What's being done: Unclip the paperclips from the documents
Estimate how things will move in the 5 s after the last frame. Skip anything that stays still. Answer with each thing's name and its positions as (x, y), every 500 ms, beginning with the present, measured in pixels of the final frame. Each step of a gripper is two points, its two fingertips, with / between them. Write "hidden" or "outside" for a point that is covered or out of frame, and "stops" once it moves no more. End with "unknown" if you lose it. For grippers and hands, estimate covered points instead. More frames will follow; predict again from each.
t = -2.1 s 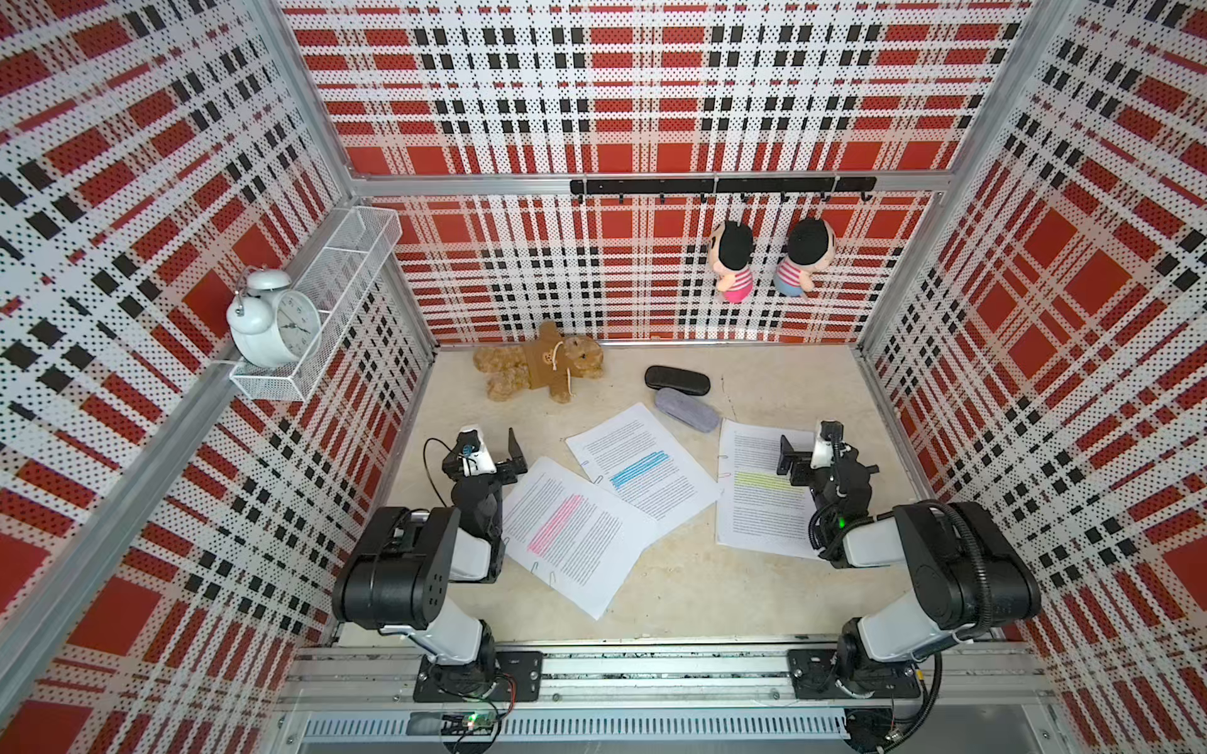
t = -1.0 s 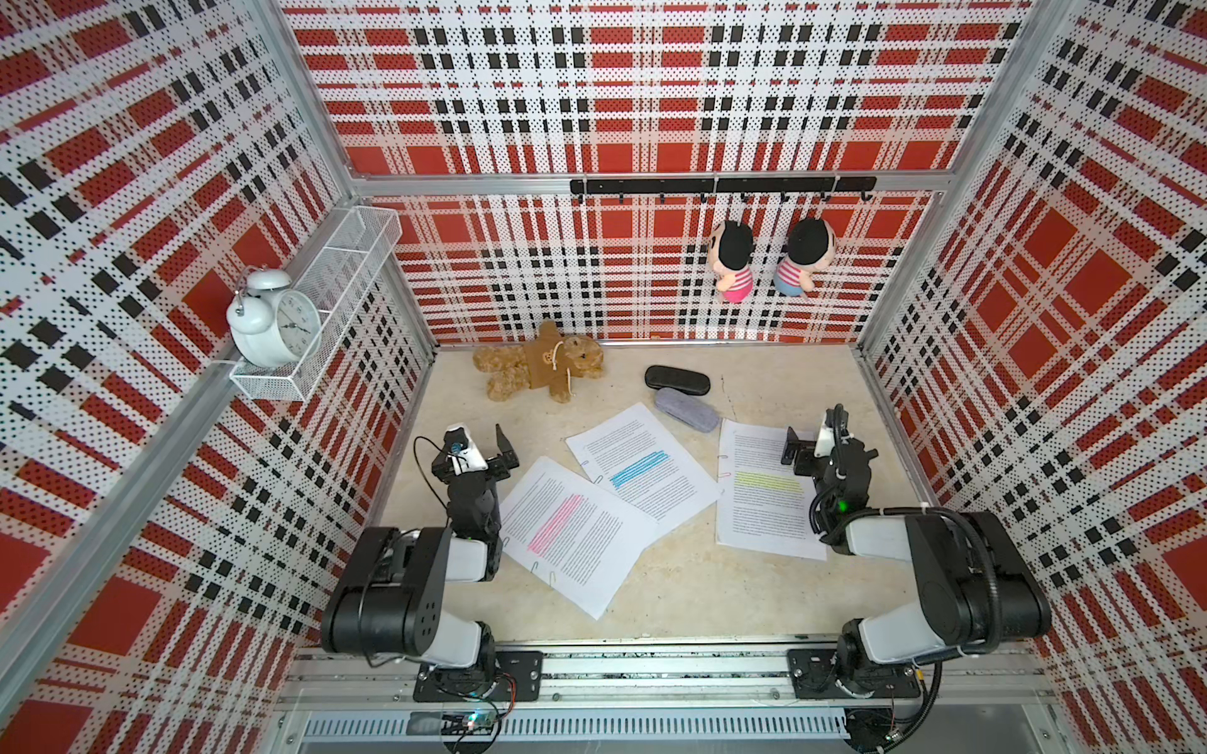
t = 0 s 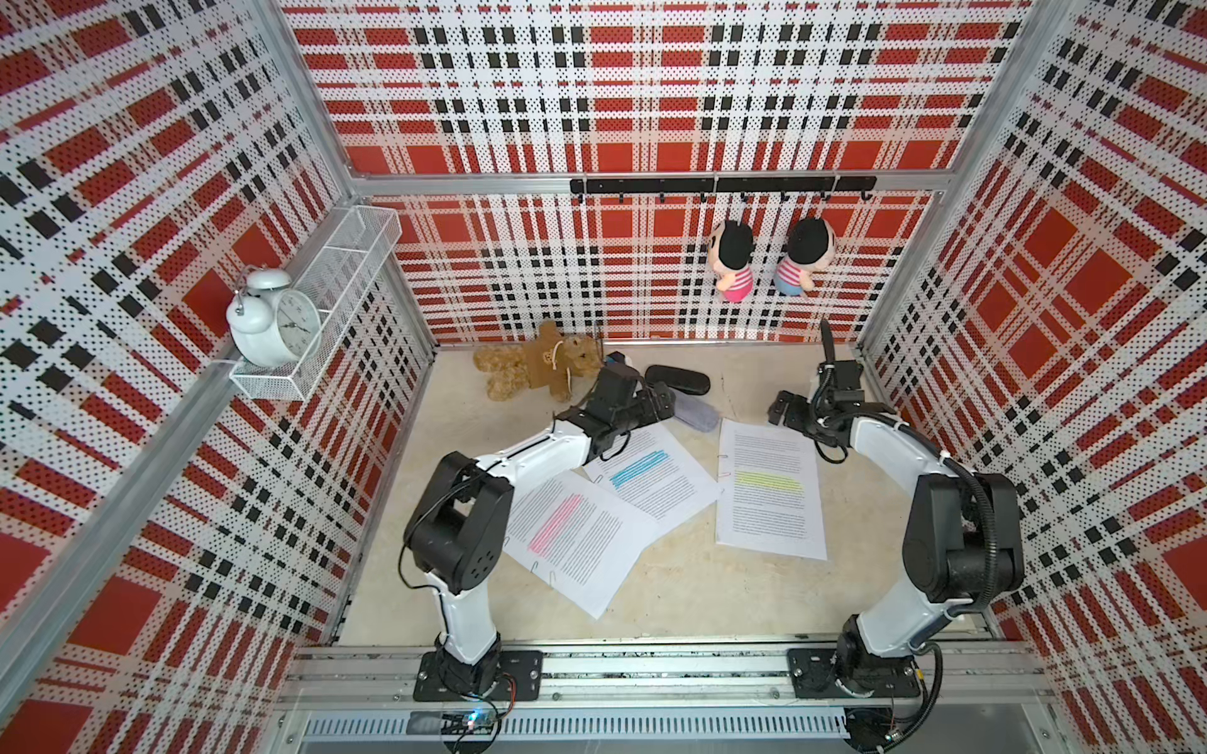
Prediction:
robot's left gripper: (635, 410)/(672, 396) (705, 440)/(736, 434) (707, 443)/(742, 436) (729, 449)/(764, 441) (735, 452)/(754, 443) (738, 451)/(759, 438) (727, 466)/(749, 452) (700, 461)/(738, 452) (711, 495)/(751, 484) (737, 514)/(776, 501) (741, 500)/(763, 487)
robot's right gripper: (766, 411)/(806, 427) (784, 445)/(819, 463) (780, 461)/(805, 475) (777, 461)/(802, 474) (776, 460)/(802, 474) (774, 460)/(801, 474) (773, 460)/(802, 474) (779, 463)/(817, 479) (790, 469)/(829, 487) (779, 469)/(816, 485) (774, 469)/(811, 485)

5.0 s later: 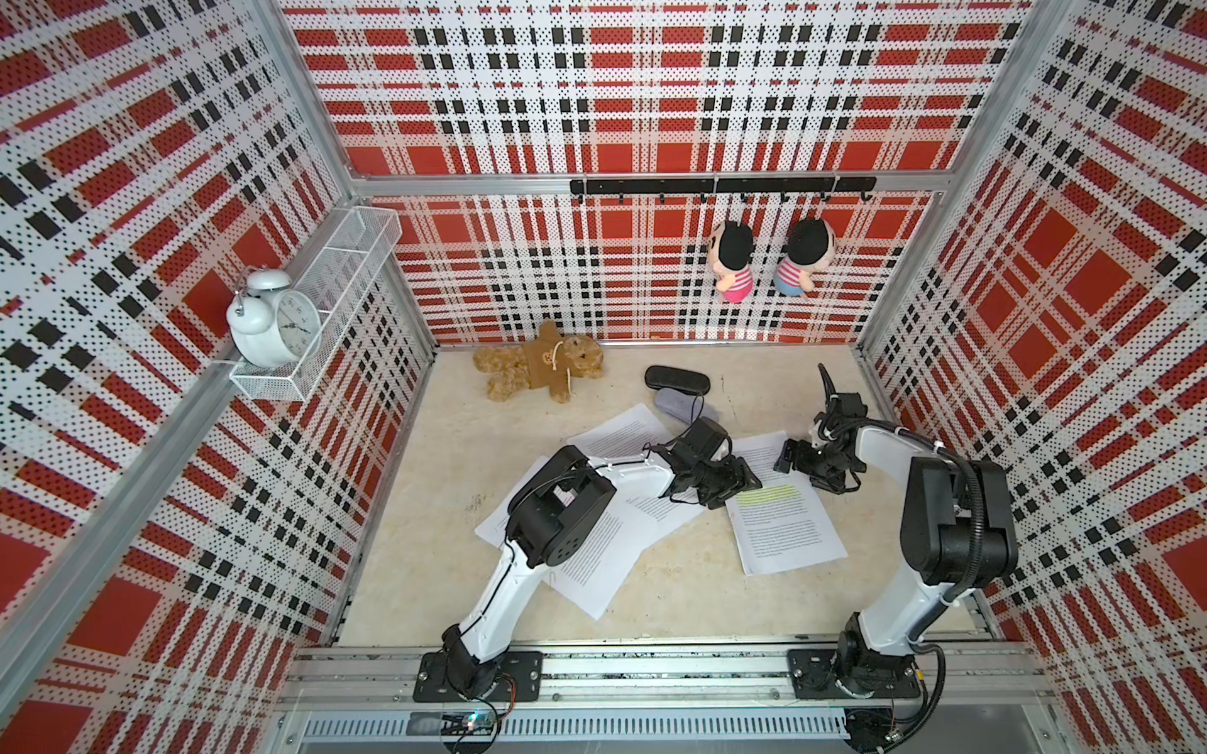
document with yellow highlight: (779, 500) (750, 456) (721, 413) (698, 391) (679, 383) (677, 372) (680, 362) stops
robot's left gripper: (741, 500)/(763, 487) (745, 486)/(746, 486) (731, 410)/(732, 410) (684, 385)/(686, 386) (675, 372)/(676, 373) (659, 374)/(660, 375) (658, 366)/(659, 367) (645, 363)/(646, 364) (643, 370)/(643, 371) (634, 366)/(635, 366) (623, 355)/(636, 364)
robot's right gripper: (774, 469)/(811, 485) (769, 473)/(805, 490) (741, 446)/(771, 453) (706, 427)/(725, 406) (696, 382)/(712, 352) (697, 366)/(705, 330) (691, 379)/(694, 350) (703, 365)/(704, 346) (701, 354)/(701, 349) stops

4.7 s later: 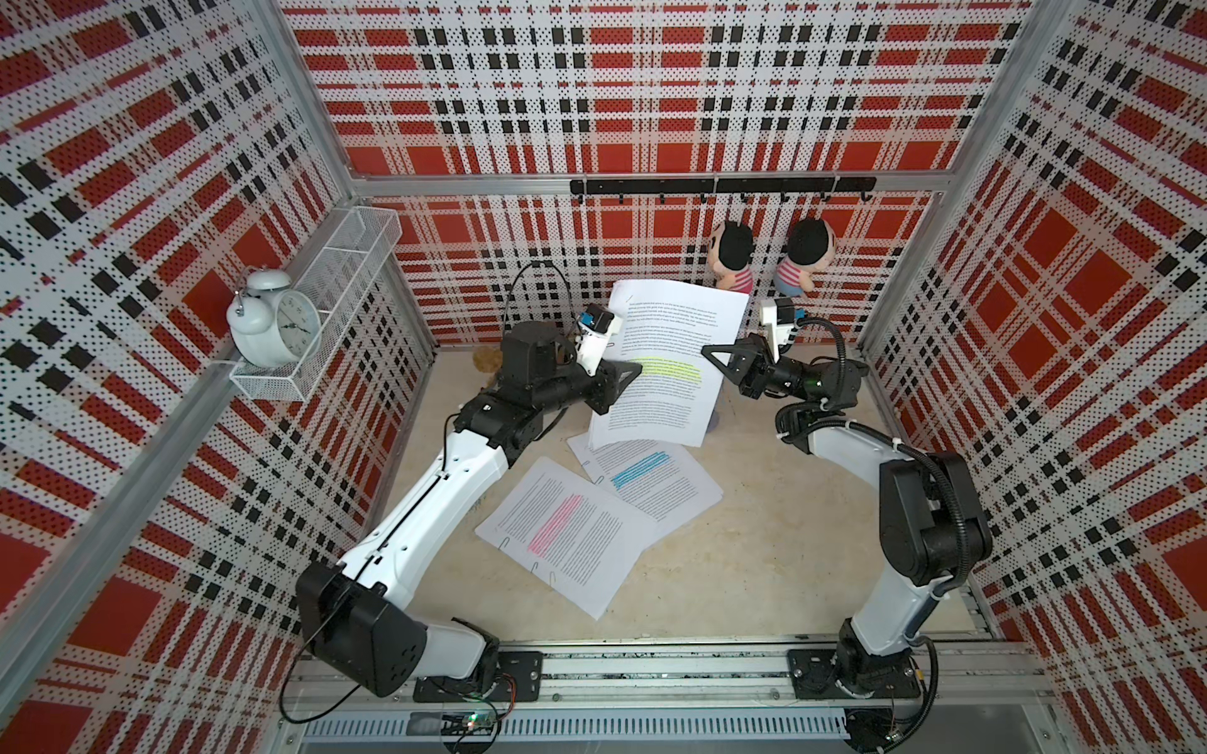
document with yellow highlight: (668, 364) (673, 362) (677, 363) (679, 365) (680, 368) (681, 371) (681, 374) (681, 380) (681, 386) (680, 388) (693, 386)
robot's left gripper: (630, 361)/(640, 369) (618, 352)/(629, 360) (621, 341)/(626, 344) (620, 342)/(621, 343) (618, 344)/(619, 344) (620, 349)/(621, 349) (621, 351)/(621, 352) (622, 359)/(622, 360) stops

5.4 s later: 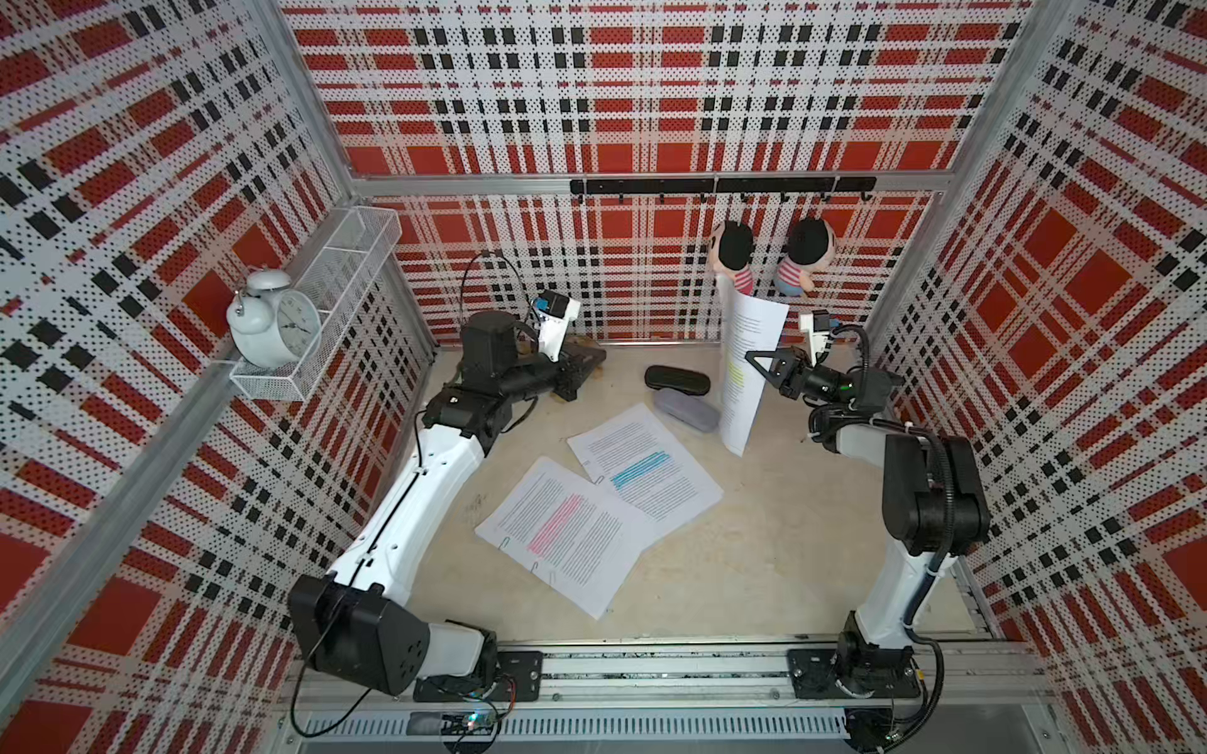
document with yellow highlight: (749, 369) (716, 386) (683, 401) (654, 411) (656, 403) (658, 395) (658, 400) (658, 409) (672, 405) (701, 393) (698, 402)
robot's left gripper: (604, 355)/(605, 355) (602, 344)/(630, 354) (591, 352)/(618, 350) (609, 352)/(622, 354) (612, 363)/(616, 364) (599, 361)/(600, 361) (599, 372)/(600, 372) (599, 382)/(599, 382) (596, 384)/(597, 384) (543, 363)/(543, 363) (554, 412)/(554, 412)
robot's right gripper: (747, 354)/(747, 354) (722, 365)/(722, 364) (685, 380)/(684, 379) (679, 387)/(678, 386) (685, 370)/(684, 369) (690, 370)/(689, 369) (699, 374)/(698, 374) (701, 384)/(700, 383) (704, 390)/(703, 389) (736, 377)/(735, 376) (707, 366)/(707, 365)

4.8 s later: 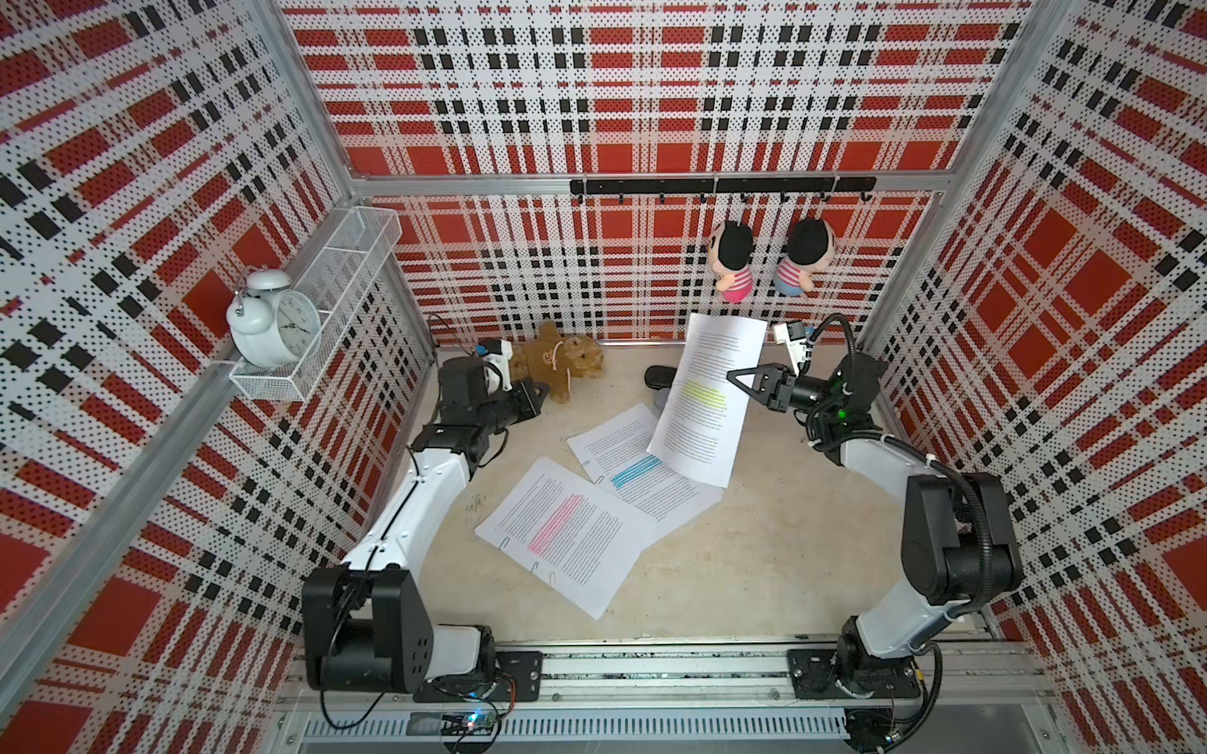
document with yellow highlight: (707, 398) (681, 411) (664, 414) (648, 407) (642, 392) (646, 373) (649, 359) (657, 358) (665, 360) (667, 364) (673, 377)
robot's left gripper: (549, 387)/(549, 387) (521, 441)/(522, 441) (499, 441)/(519, 423) (542, 386)/(566, 369) (600, 353)/(615, 338) (614, 350)/(617, 339) (624, 354)/(618, 346) (619, 358)/(618, 354) (619, 362)/(619, 361) (619, 367)/(619, 366) (619, 375)/(619, 375)
robot's right gripper: (727, 375)/(727, 375) (686, 385)/(686, 384) (664, 392)/(665, 391) (650, 383)/(651, 382) (640, 371)/(641, 370) (649, 340)/(650, 340) (675, 323)/(676, 323) (688, 329)/(689, 328) (698, 331)/(699, 330) (699, 332)/(700, 332) (707, 347)/(708, 347)

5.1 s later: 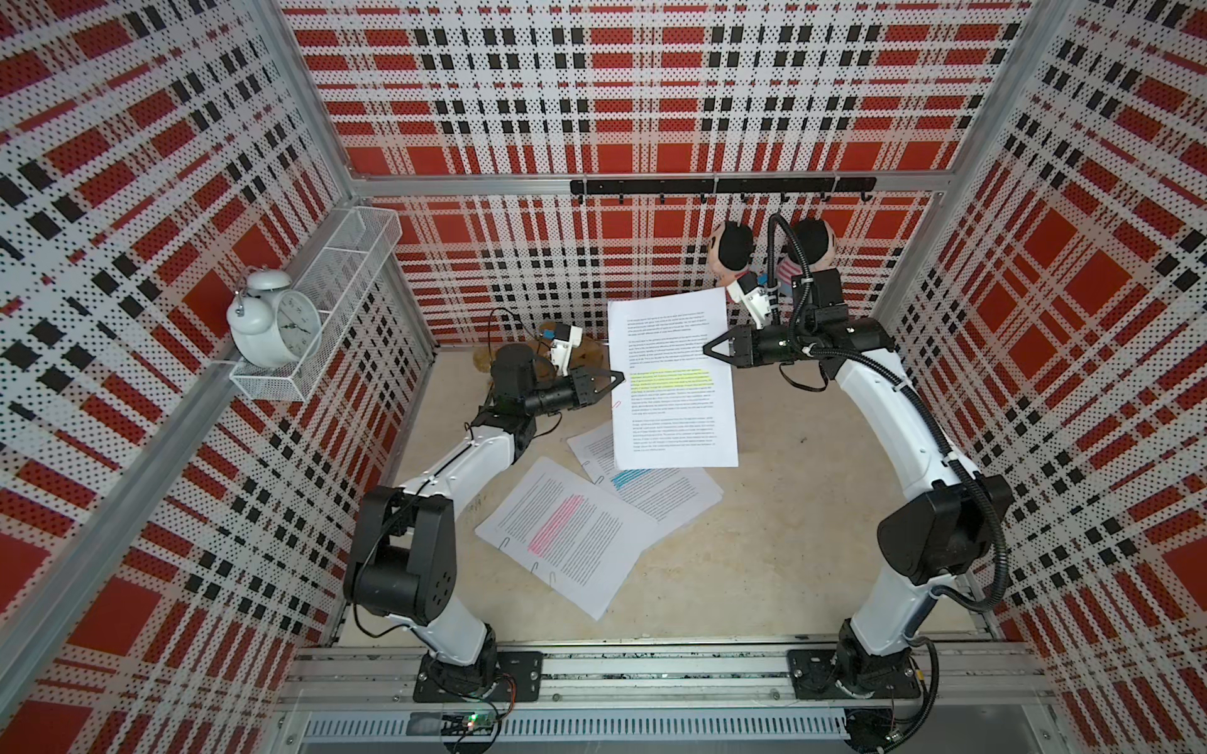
document with yellow highlight: (673, 379) (674, 394) (696, 396) (736, 389) (670, 402) (663, 384) (650, 371) (644, 358) (648, 353) stops
robot's left gripper: (619, 377)/(620, 376) (616, 390)/(616, 390) (582, 410)/(583, 410) (541, 430)/(541, 429) (491, 455)/(513, 437) (573, 368)/(595, 352) (617, 364)/(624, 350) (625, 371)/(618, 357) (615, 374)/(609, 366) (607, 374)/(605, 372) (603, 375)/(603, 374)
robot's right gripper: (708, 348)/(709, 348) (709, 365)/(710, 365) (726, 368)/(727, 368) (733, 363)/(734, 363) (681, 375)/(682, 375) (663, 359)/(664, 359) (650, 343)/(650, 343) (651, 334)/(651, 334) (679, 325)/(679, 325) (691, 327)/(691, 327) (693, 325)/(693, 325)

